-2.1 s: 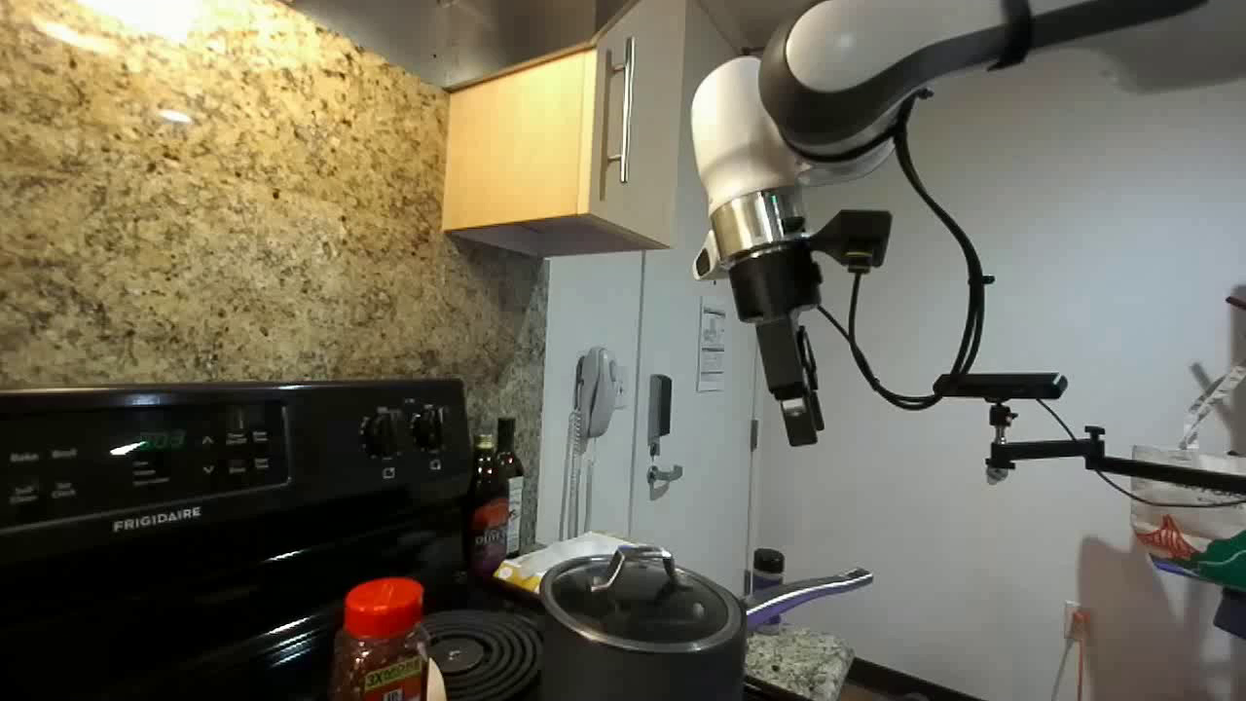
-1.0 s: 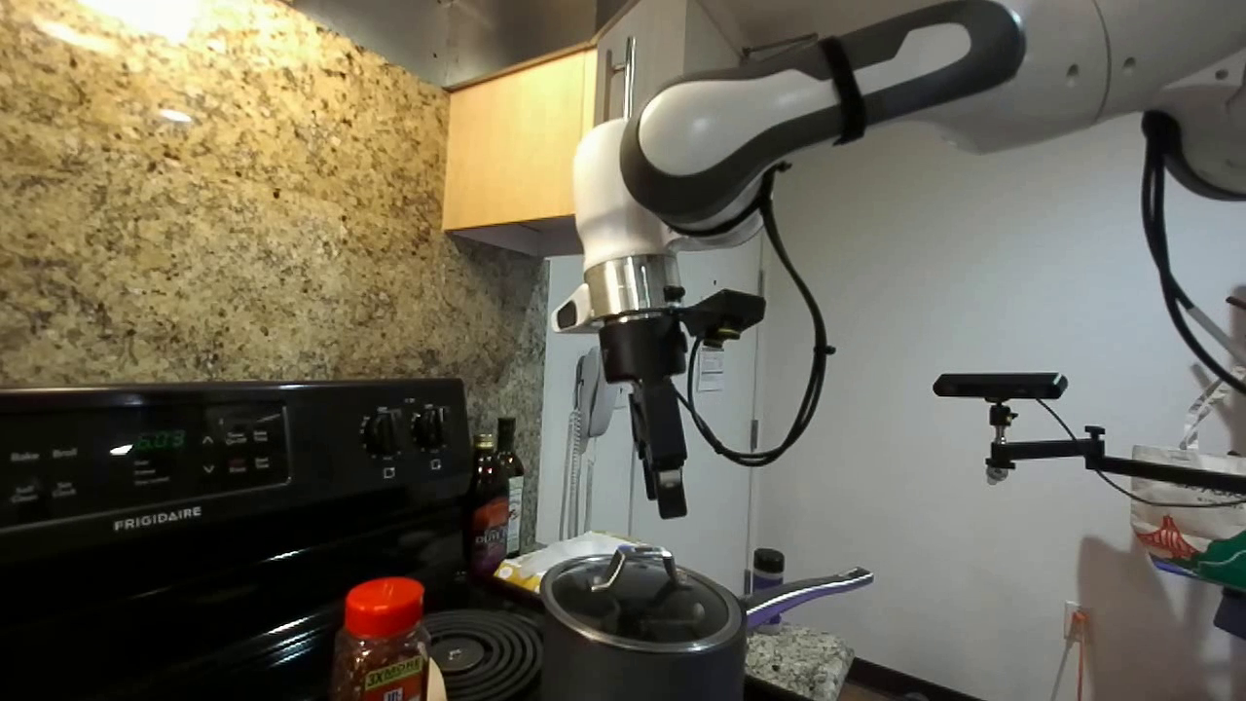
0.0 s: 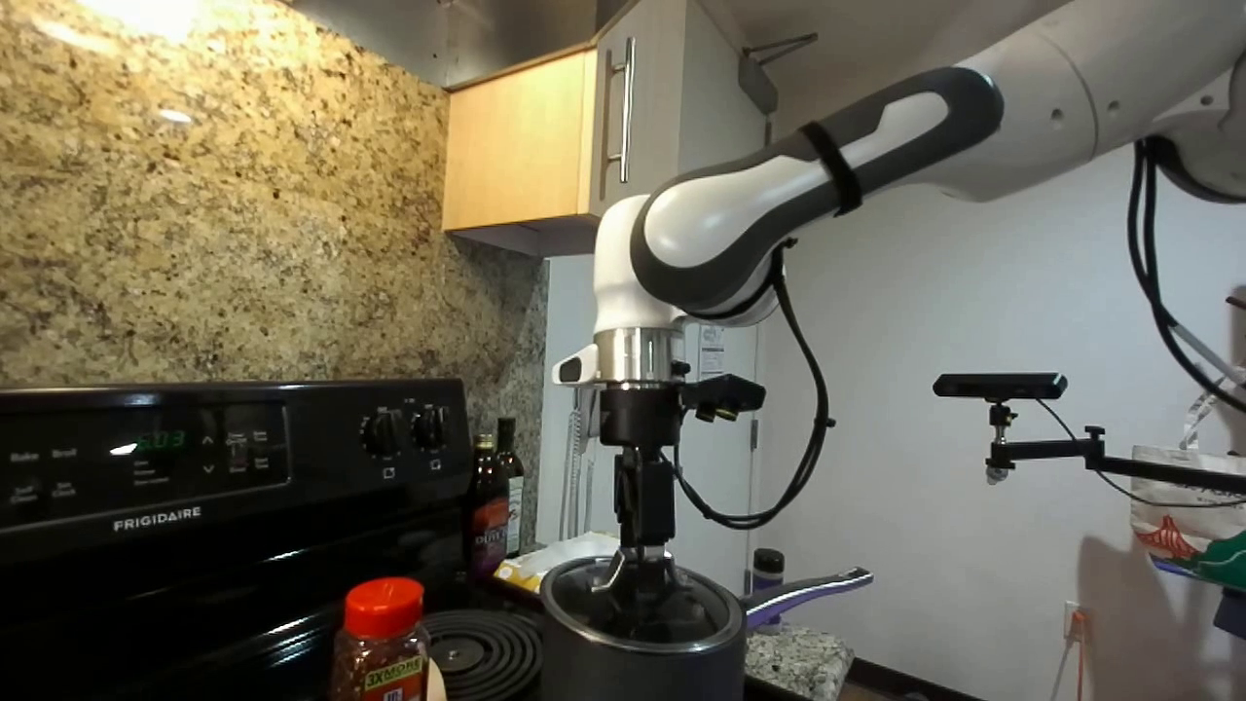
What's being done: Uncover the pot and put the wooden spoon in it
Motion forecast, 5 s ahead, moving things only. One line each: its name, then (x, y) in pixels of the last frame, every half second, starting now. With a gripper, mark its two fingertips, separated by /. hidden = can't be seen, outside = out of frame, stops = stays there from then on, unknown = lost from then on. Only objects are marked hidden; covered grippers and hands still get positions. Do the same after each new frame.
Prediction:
glass pot lid: (641, 598) (640, 597) (639, 588) (643, 566) (666, 530) (688, 512) (691, 547) (690, 594) (695, 620) (702, 635) (707, 643)
gripper: (635, 565)/(651, 590) (638, 571)/(646, 583) (641, 568)/(644, 573) (644, 544)/(647, 550) (674, 492)/(673, 494) (694, 495)/(690, 496) (693, 535)/(686, 535) (693, 581)/(684, 581) (700, 598)/(690, 599) (708, 617)/(698, 619) (709, 622)/(699, 624)

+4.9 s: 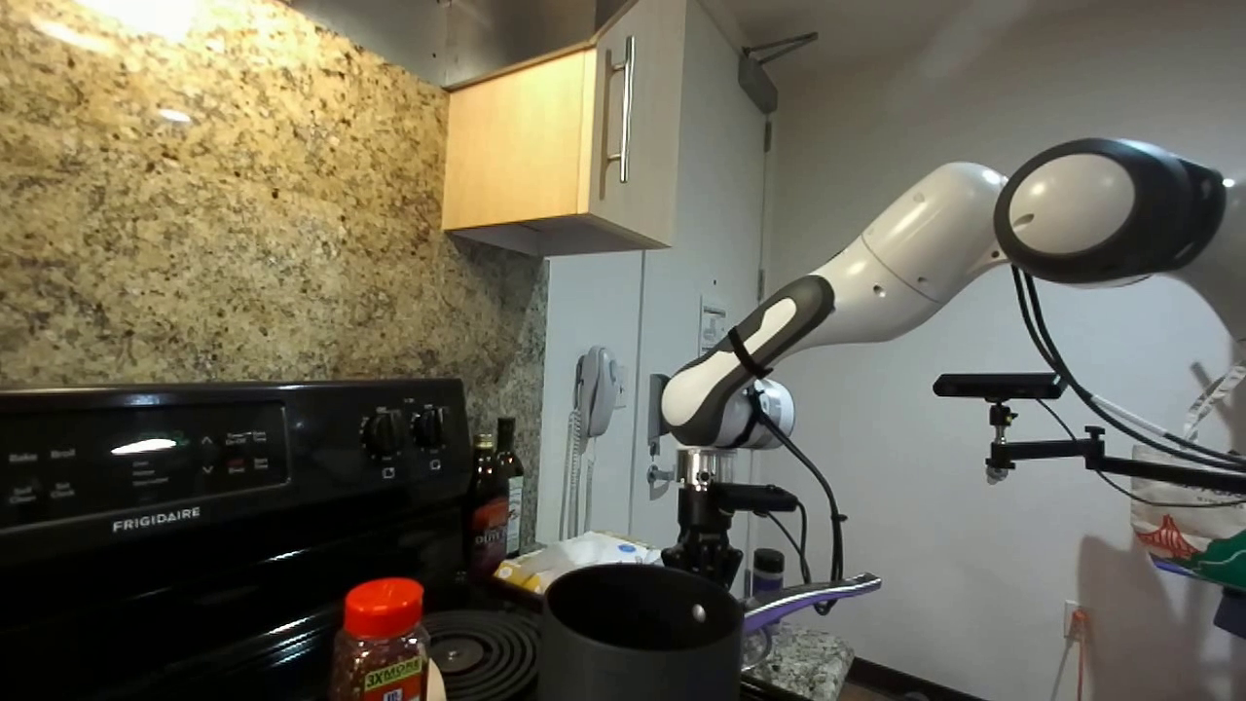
gripper: (708, 625)/(698, 626) (714, 612)/(704, 613) (687, 620)/(677, 620) (684, 619)/(673, 620) (690, 612)/(680, 613) (693, 615)/(683, 616) (697, 614)/(681, 615) (683, 568)/(645, 568) (715, 476)/(672, 475) (776, 488)/(731, 488) (773, 488)/(727, 488)

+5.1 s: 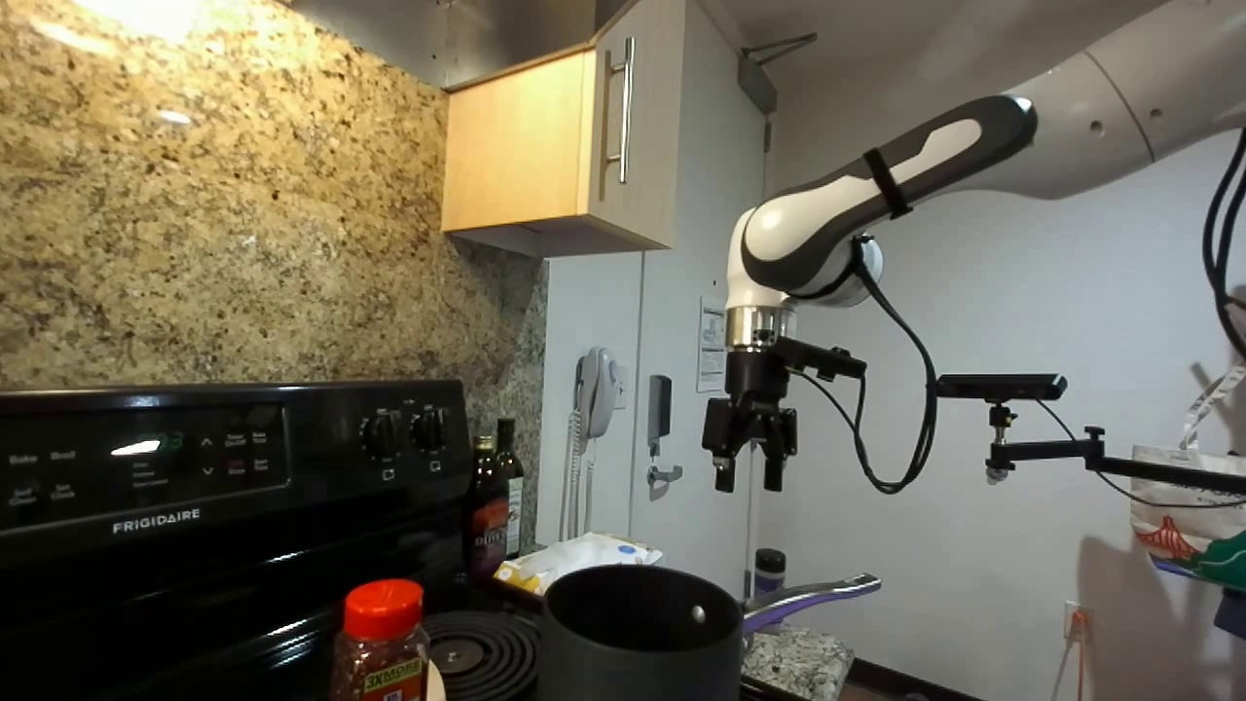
gripper: (772, 490)/(727, 491) (777, 538)/(732, 547) (779, 598)/(729, 605) (787, 630)/(736, 638) (779, 648)/(727, 659) (770, 651)/(720, 665) (776, 644)/(727, 657) (779, 654)/(730, 669) (780, 661)/(732, 679) (776, 669)/(730, 688) (763, 690)/(740, 699)

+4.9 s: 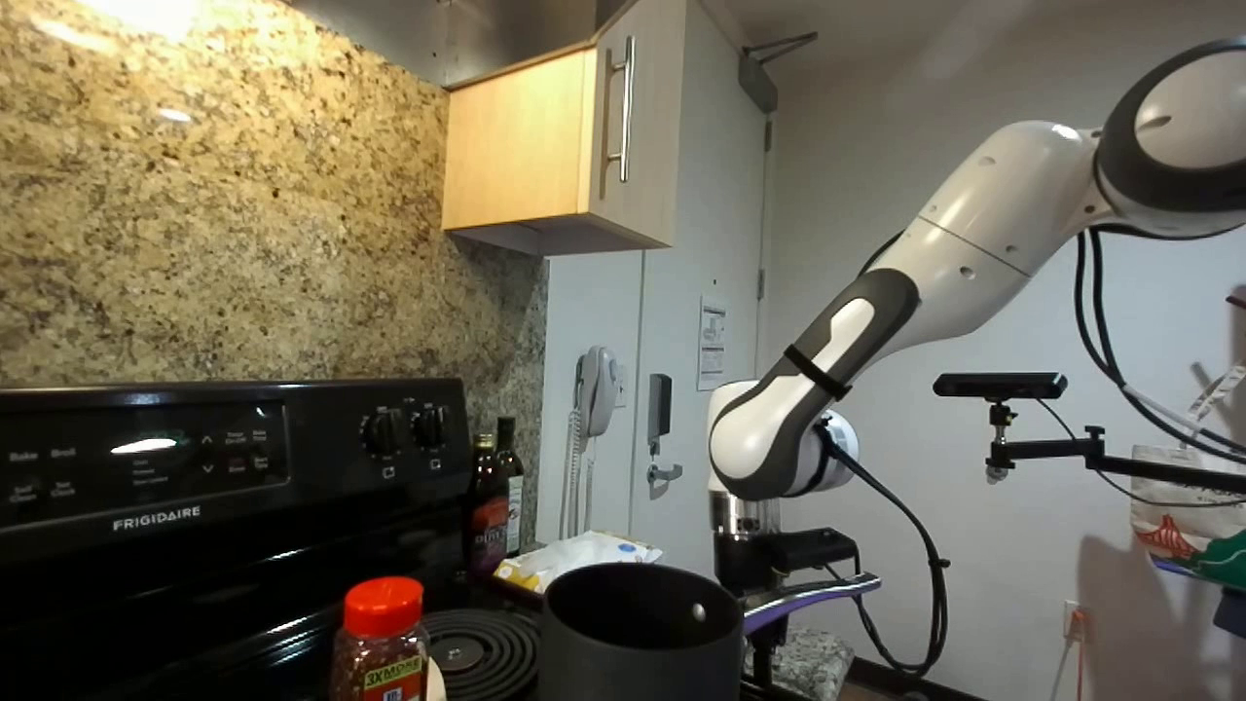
wooden spoon: hidden hidden (744, 680) (755, 678) (755, 678) (755, 678) (755, 678) (756, 678) (763, 678) (778, 665) (772, 626)
gripper: (764, 688)/(738, 699) (750, 697)/(748, 698) (764, 685)/(764, 685) (781, 675)/(766, 679) (795, 653)/(759, 669) (802, 653)/(769, 686) (804, 670)/outside (799, 687)/outside (797, 688)/(793, 698) (800, 663)/(797, 672) (784, 633)/(781, 642)

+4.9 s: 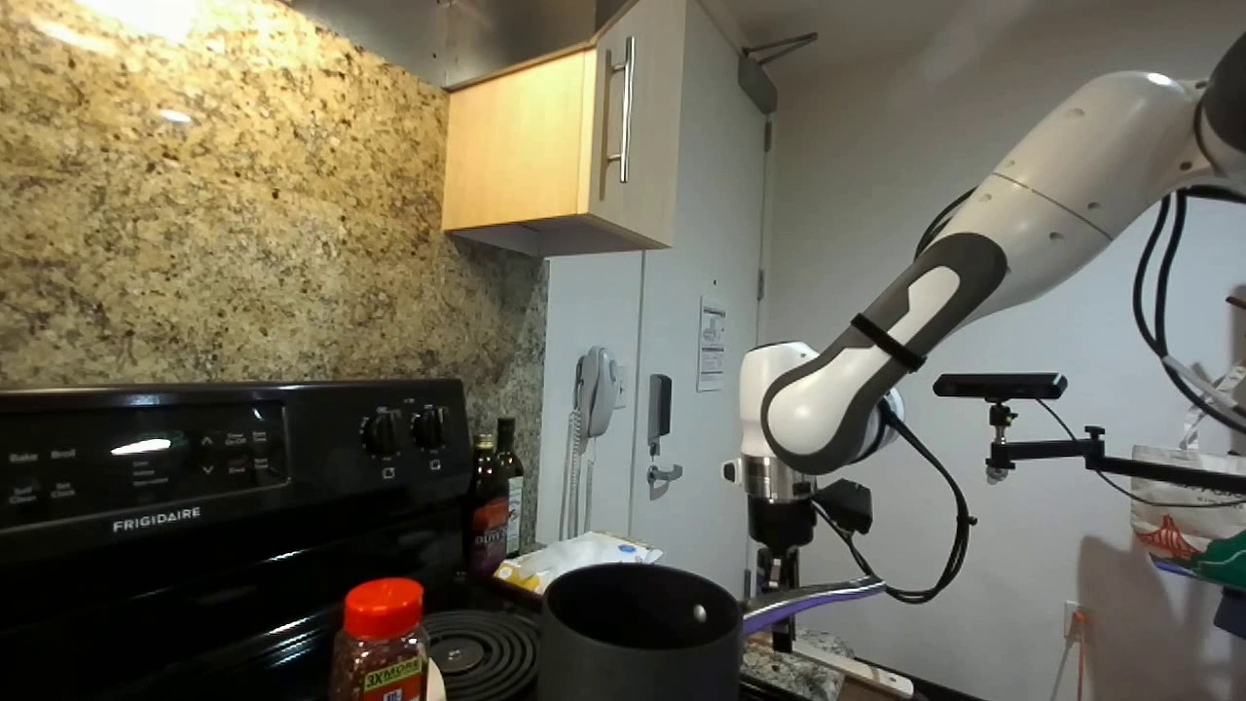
wooden spoon: (773, 644) (771, 573) (768, 479) (770, 446) (711, 445) (687, 458) (680, 477) (672, 520) (675, 529) (688, 510) (696, 549)
gripper: (787, 640)/(784, 649) (785, 577)/(781, 585) (784, 457)/(781, 464) (790, 449)/(788, 457) (726, 421)/(729, 428) (704, 448)/(708, 455) (701, 460)/(706, 468) (698, 502)/(705, 511) (700, 515)/(708, 526) (714, 490)/(722, 500) (726, 523)/(736, 534)

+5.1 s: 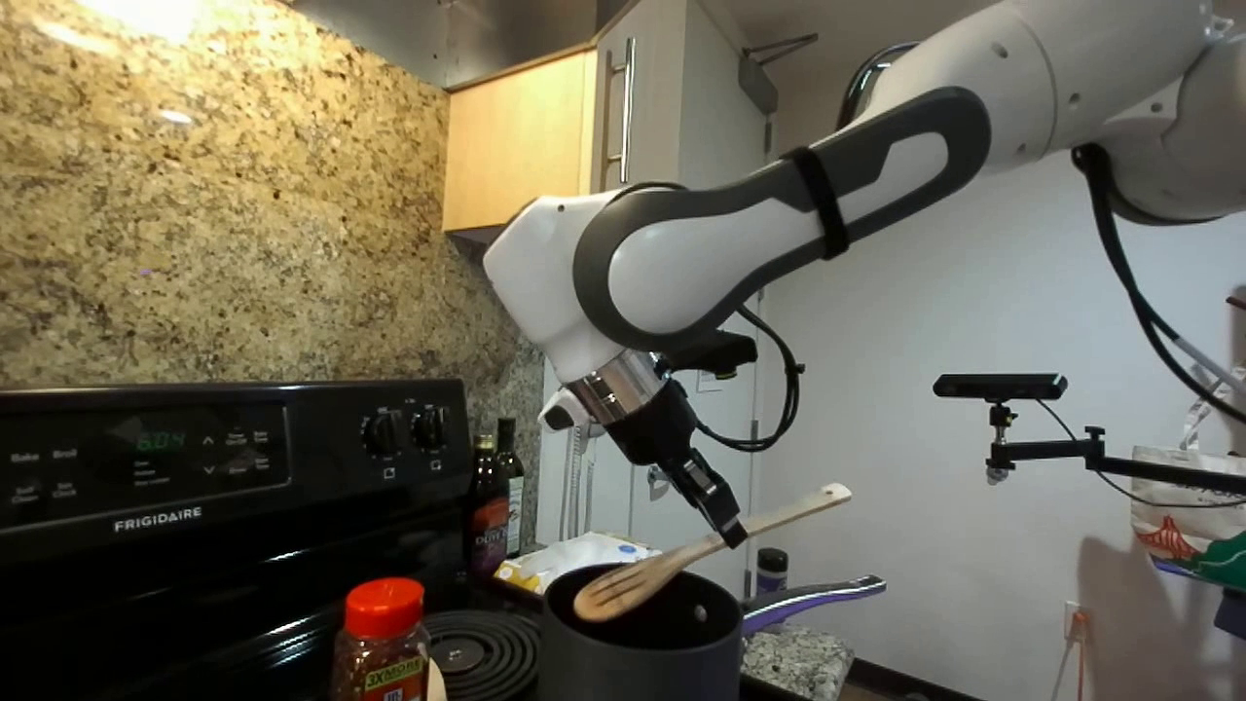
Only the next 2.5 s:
wooden spoon: (697, 555) (681, 574) (674, 597) stops
gripper: (726, 527)/(737, 537) (694, 550)/(709, 559) (685, 564)/(705, 572) (653, 557)/(701, 579) (662, 499)/(706, 522) (748, 499)/(778, 516)

